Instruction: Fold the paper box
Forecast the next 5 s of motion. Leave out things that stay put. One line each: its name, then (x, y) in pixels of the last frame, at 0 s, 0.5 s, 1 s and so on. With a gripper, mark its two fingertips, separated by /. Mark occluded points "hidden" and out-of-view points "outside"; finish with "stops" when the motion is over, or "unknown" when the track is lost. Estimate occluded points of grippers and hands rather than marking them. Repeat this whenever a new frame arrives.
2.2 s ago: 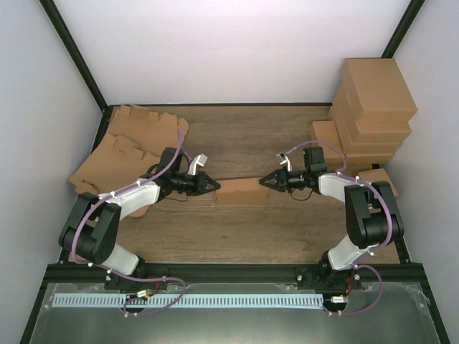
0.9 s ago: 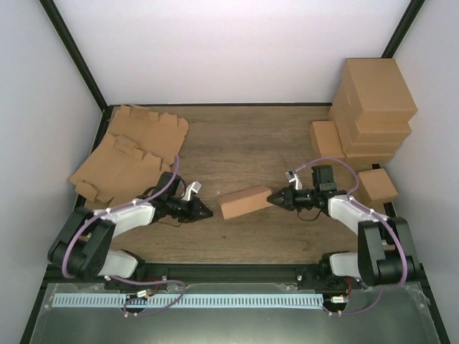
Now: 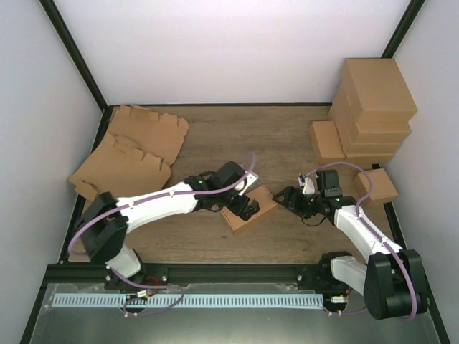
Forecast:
robot's left gripper: (239, 194)/(257, 209) (239, 197)/(256, 217) (225, 201)/(247, 214) (220, 226)/(237, 227) (220, 222)/(233, 224) (218, 225)/(227, 222) (225, 222)/(230, 219) (222, 224)/(227, 221) (224, 221)/(229, 218) (225, 222)/(228, 220) (223, 224)/(225, 222)
robot's right gripper: (273, 198)/(286, 206) (273, 197)/(286, 205) (271, 188)/(284, 194) (267, 188)/(279, 194) (267, 184)/(278, 189) (266, 184)/(277, 189) (266, 184)/(277, 189) (266, 189)/(277, 194) (266, 189)/(277, 195) (266, 190)/(277, 196) (264, 191)/(273, 196)

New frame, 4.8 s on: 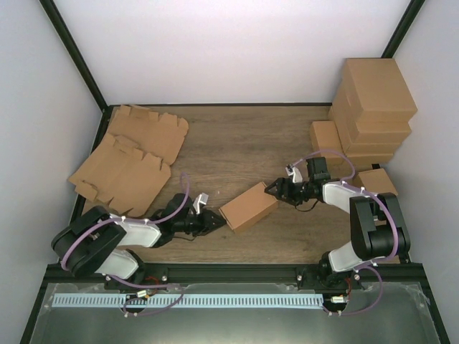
small brown cardboard box: (249, 208) (248, 207) (247, 207) (249, 208) (278, 179) (306, 151) (330, 136) (335, 133) (331, 138) (329, 142) (329, 144)
robot's left gripper: (223, 223)/(226, 222) (223, 224)/(225, 222) (219, 222)/(222, 220) (215, 222)/(221, 218) (213, 185)/(225, 183) (206, 187)/(220, 187) (206, 192)/(219, 192) (207, 193)/(220, 193) stops
robot's right gripper: (265, 191)/(276, 196) (263, 191)/(272, 197) (262, 194)/(270, 200) (263, 199)/(268, 205) (272, 178)/(277, 185) (313, 154)/(313, 165) (342, 141)/(339, 151) (340, 135)/(337, 145) (340, 136)/(334, 155) (340, 142)/(335, 166) (338, 156)/(345, 180)

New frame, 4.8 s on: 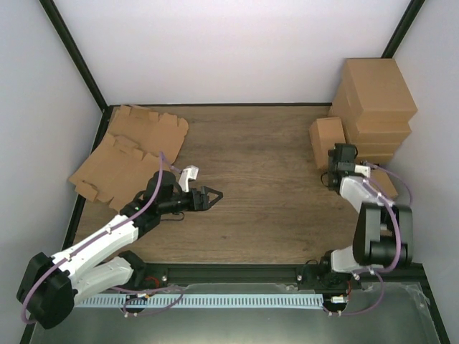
robot's right gripper: (338, 154)/(338, 179) (324, 152)/(341, 171) (307, 156)/(319, 162) (325, 176)/(325, 176) (327, 169)/(327, 169) (327, 155)/(327, 155) (317, 149)/(317, 149) (309, 151)/(309, 151) (318, 152)/(318, 152) (317, 152)/(317, 152) (310, 150)/(310, 150)

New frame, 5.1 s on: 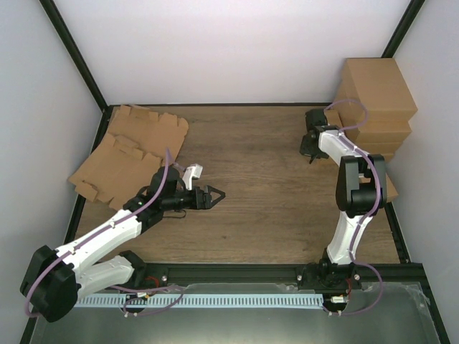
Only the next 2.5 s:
robot's left gripper: (211, 195)/(225, 195) (211, 194)/(225, 194) (210, 194)/(224, 194) (206, 190)/(222, 191) (184, 178)/(207, 179) (162, 188)/(187, 189)
robot's right gripper: (315, 152)/(315, 152) (322, 151)/(322, 151) (321, 152)/(321, 152) (296, 144)/(297, 144) (264, 174)/(286, 170) (277, 186)/(300, 184)

